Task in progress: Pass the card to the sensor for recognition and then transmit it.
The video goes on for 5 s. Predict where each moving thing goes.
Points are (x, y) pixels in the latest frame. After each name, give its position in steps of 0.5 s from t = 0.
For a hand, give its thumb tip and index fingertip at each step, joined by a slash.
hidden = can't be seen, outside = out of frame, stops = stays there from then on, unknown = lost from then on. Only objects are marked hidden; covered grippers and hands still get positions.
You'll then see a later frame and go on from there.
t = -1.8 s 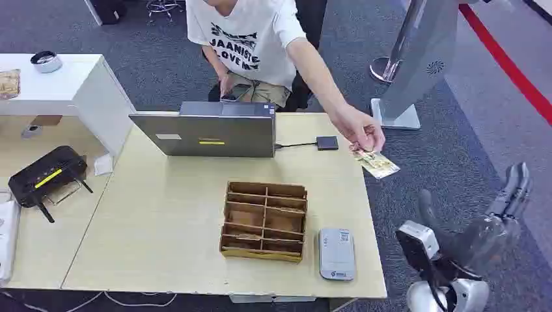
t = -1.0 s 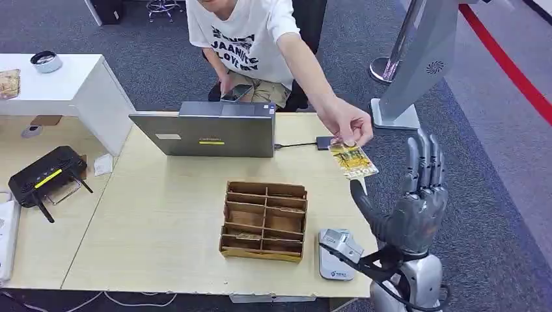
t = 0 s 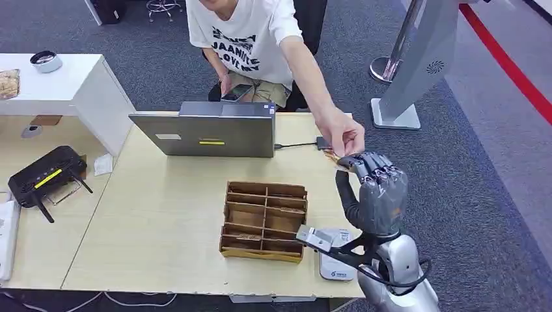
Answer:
yellow printed card: (342, 160) (342, 163) (356, 185) (369, 207) (366, 231) (343, 246) (332, 249) (335, 248) (339, 244) (344, 241) (346, 239)
robot hand: (341, 172)/(339, 161) (346, 166)/(348, 159) (361, 187)/(366, 177) (375, 207)/(384, 195) (371, 233)/(376, 218) (347, 248)/(347, 232) (337, 251)/(335, 235) (339, 250)/(336, 234) (343, 248)/(341, 232) (348, 247)/(346, 230) (348, 245)/(347, 228)
human hand on the right: (340, 154)/(349, 154) (311, 133)/(317, 141) (297, 122)/(303, 132) (282, 110)/(289, 122) (275, 106)/(282, 118) stops
human hand on the left: (226, 90)/(222, 97) (229, 89)/(223, 97) (228, 87)/(221, 94) (227, 85)/(220, 92) (231, 82)/(220, 91) (236, 82)/(221, 92) (233, 83)/(221, 91) (227, 84)/(220, 90) (227, 85)/(219, 90) (226, 85)/(218, 90) (231, 85)/(220, 93)

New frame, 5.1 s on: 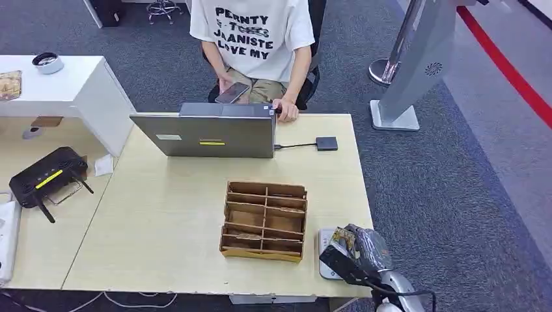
yellow printed card: (346, 239) (345, 238) (345, 238) (345, 238) (343, 237) (342, 237) (341, 236) (349, 228) (360, 218) (347, 191) (320, 154)
robot hand: (348, 245)/(348, 228) (348, 244)/(347, 227) (348, 244)/(347, 227) (347, 244)/(346, 226) (347, 243)/(346, 226) (346, 243)/(345, 225) (345, 242)/(344, 225) (352, 233)/(354, 219) (360, 222)/(367, 211) (347, 195)/(357, 186) (319, 158)/(330, 151)

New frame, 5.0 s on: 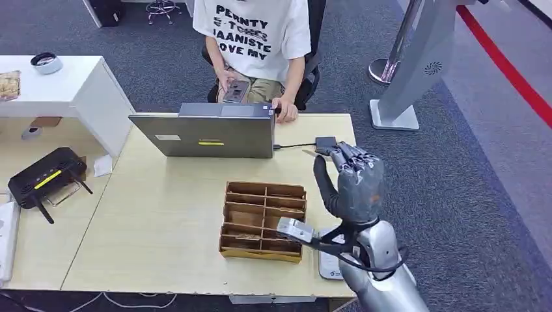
yellow printed card: (320, 154) (299, 128) (289, 119) (287, 122) (284, 125) (289, 129) stops
robot hand: (319, 158)/(330, 151) (301, 132)/(303, 123) (291, 124)/(293, 104) (285, 127)/(296, 89) (279, 130)/(299, 75) (337, 138)/(375, 84) (357, 172)/(318, 148) (306, 218)/(312, 154) (294, 220)/(298, 165) (282, 221)/(284, 176) (276, 222)/(275, 184)
human hand on the right: (274, 105)/(280, 119) (276, 106)/(283, 113) (277, 109)/(284, 114) (280, 112)/(285, 120) (282, 116)/(285, 125) (285, 117)/(290, 127) (284, 118)/(289, 127) (267, 102)/(271, 111) (259, 99)/(261, 109) (251, 96)/(251, 107) (251, 96)/(251, 108)

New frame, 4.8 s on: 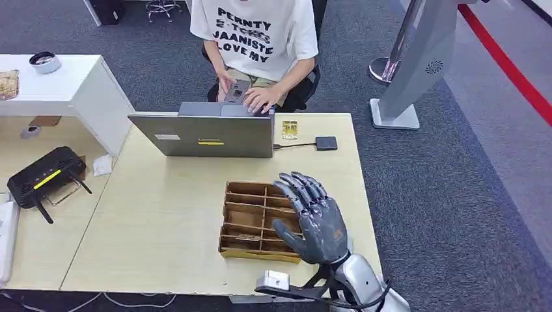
yellow printed card: (290, 129) (290, 125) (291, 121) (291, 118) (289, 116) (288, 115) (286, 112) (289, 115) (292, 118) (293, 126) (292, 127)
yellow printed card: (285, 212) (285, 212) (285, 212) (285, 212) (285, 212) (285, 212) (290, 212) (301, 203) (333, 174) (346, 150) (319, 117)
robot hand: (275, 222)/(275, 183) (276, 221)/(275, 186) (278, 219)/(276, 190) (280, 217)/(278, 193) (285, 218)/(285, 196) (291, 219)/(293, 198) (298, 218)/(298, 205) (307, 212)/(308, 199) (339, 193)/(342, 181) (350, 169)/(354, 157) (325, 133)/(326, 121)
human hand on the right: (246, 94)/(245, 106) (260, 99)/(261, 110) (274, 104)/(276, 114) (285, 108)/(289, 117) (284, 109)/(288, 118) (283, 110)/(287, 119) (283, 107)/(287, 115) (284, 108)/(291, 118) (285, 110)/(292, 118) (284, 116)/(290, 125) (283, 102)/(289, 110)

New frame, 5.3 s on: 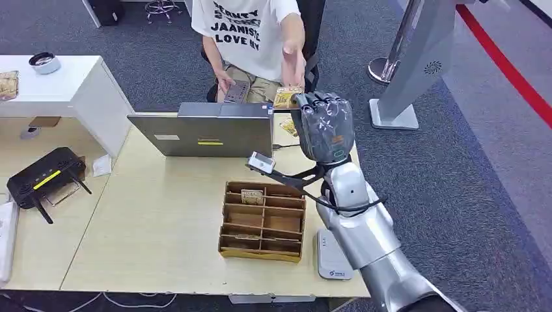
yellow printed card: (288, 98) (295, 89) (292, 110) (292, 127) stops
dark smartphone: (237, 91) (237, 91) (238, 91) (238, 91) (237, 91) (236, 91) (236, 91) (236, 91) (236, 91) (235, 79) (233, 64)
robot hand: (296, 111)/(293, 97) (283, 116)/(286, 82) (294, 162)/(289, 112) (332, 219)/(269, 166) (354, 259)/(255, 216) (333, 275)/(260, 255) (321, 278)/(267, 263) (313, 279)/(274, 263) (305, 280)/(280, 263) (307, 279)/(271, 267) (312, 278)/(258, 273)
human hand on the right: (286, 83)/(294, 87) (291, 80)/(299, 84) (285, 103)/(292, 109) (279, 114)/(287, 122) (253, 98)/(256, 109) (245, 97)/(246, 107) (245, 97)/(245, 107) (245, 97)/(245, 107) (246, 97)/(245, 107) (245, 94)/(245, 103) (245, 89)/(246, 99)
human hand on the left: (234, 84)/(224, 92) (234, 84)/(224, 92) (234, 83)/(225, 92) (235, 83)/(225, 92) (233, 83)/(224, 92) (233, 84)/(224, 92) (233, 83)/(223, 92) (233, 83)/(223, 92) (233, 83)/(223, 92) (233, 73)/(222, 81) (234, 60)/(220, 68)

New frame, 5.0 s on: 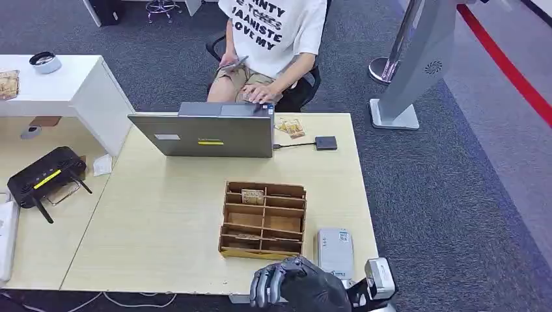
robot hand: (312, 278)/(258, 273) (340, 282)/(244, 256) (347, 283)/(241, 254) stops
human hand on the right: (245, 89)/(246, 99) (220, 87)/(218, 96) (211, 82)/(210, 90) (209, 80)/(208, 89) (212, 84)/(212, 93) (213, 90)/(215, 98) (214, 93)/(217, 100) (216, 90)/(219, 99) stops
human hand on the left: (234, 60)/(220, 68) (230, 57)/(225, 65) (229, 48)/(226, 58) (225, 47)/(222, 58) (223, 52)/(220, 63) (222, 57)/(219, 67) (222, 61)/(219, 69) (222, 64)/(218, 73) (220, 65)/(217, 75) (223, 66)/(218, 75) (225, 66)/(219, 76)

